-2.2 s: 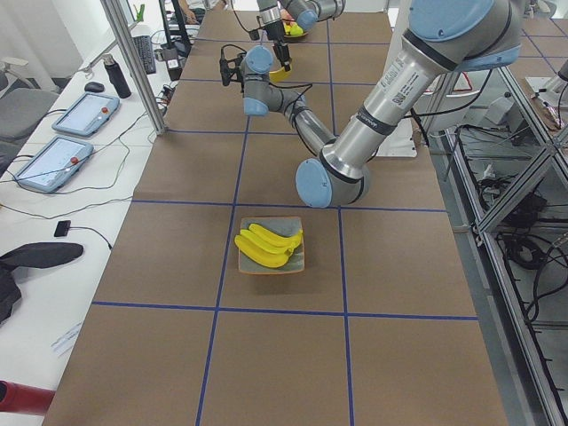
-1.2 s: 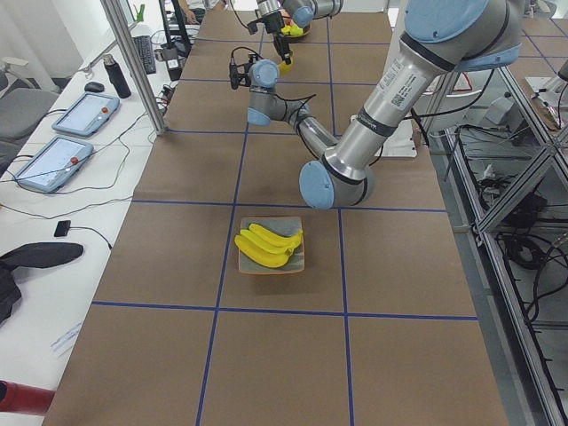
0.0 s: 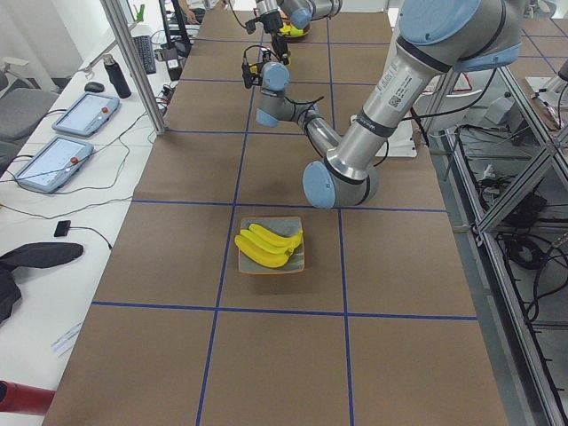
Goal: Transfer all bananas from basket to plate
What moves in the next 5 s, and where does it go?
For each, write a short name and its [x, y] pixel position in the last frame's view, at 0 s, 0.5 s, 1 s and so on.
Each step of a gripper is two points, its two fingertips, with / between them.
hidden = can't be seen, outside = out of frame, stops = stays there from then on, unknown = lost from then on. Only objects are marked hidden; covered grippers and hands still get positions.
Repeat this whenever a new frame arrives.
yellow banana: [271, 67] [270, 67] [271, 67] [273, 67] [275, 67] [276, 67] [278, 69] [278, 75] [277, 91] [272, 121] [276, 149]
robot's left gripper: [268, 81]/[265, 58] [266, 81]/[264, 58] [264, 86]/[262, 62] [263, 84]/[261, 61] [265, 83]/[263, 60] [267, 83]/[267, 61] [267, 77]/[267, 67] [267, 78]/[267, 68] [264, 101]/[265, 91] [260, 129]/[261, 119] [265, 162]/[266, 152]
robot's right gripper: [286, 64]/[284, 65] [284, 64]/[283, 65] [282, 63]/[281, 65] [286, 63]/[285, 65] [290, 61]/[289, 63] [292, 60]/[291, 63] [292, 60]/[291, 62] [289, 52]/[286, 58] [283, 49]/[281, 54] [279, 50]/[278, 55] [277, 51]/[276, 55]

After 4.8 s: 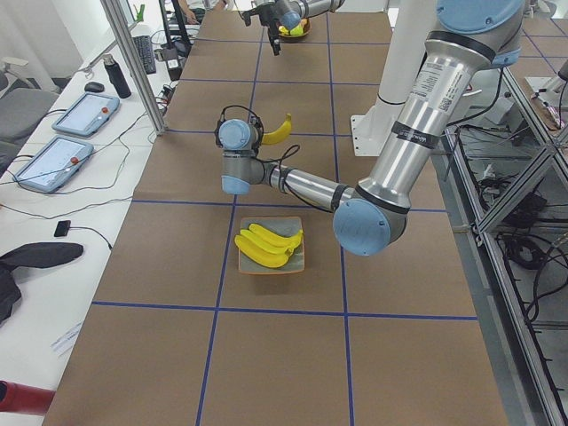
yellow banana: [270, 136] [281, 162] [291, 187] [283, 206] [275, 222] [267, 232] [262, 243] [260, 247] [257, 251] stops
robot's left gripper: [259, 145]/[261, 135] [273, 177]/[274, 167] [281, 195]/[281, 184] [273, 212]/[273, 201] [263, 232]/[263, 221] [253, 242]/[254, 230] [252, 253]/[253, 242] [251, 258]/[254, 247] [247, 259]/[250, 248] stops

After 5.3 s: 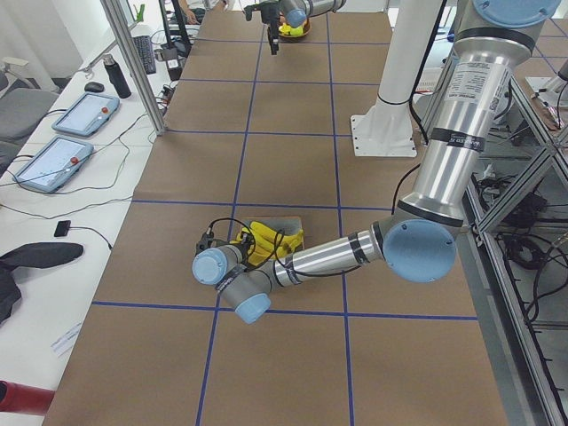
robot's left gripper: [247, 257]/[251, 245] [243, 260]/[253, 237] [234, 239]/[244, 214] [207, 224]/[220, 197] [185, 232]/[199, 205] [169, 250]/[185, 224] [180, 246]/[196, 221] [215, 263]/[229, 237] [227, 271]/[239, 244] [234, 267]/[244, 239] [236, 267]/[246, 239]
robot's right gripper: [276, 50]/[274, 54] [277, 49]/[275, 53] [277, 46]/[275, 50] [263, 33]/[264, 35] [259, 23]/[260, 21] [265, 21]/[265, 15] [269, 15]/[268, 8] [274, 10]/[272, 2] stops

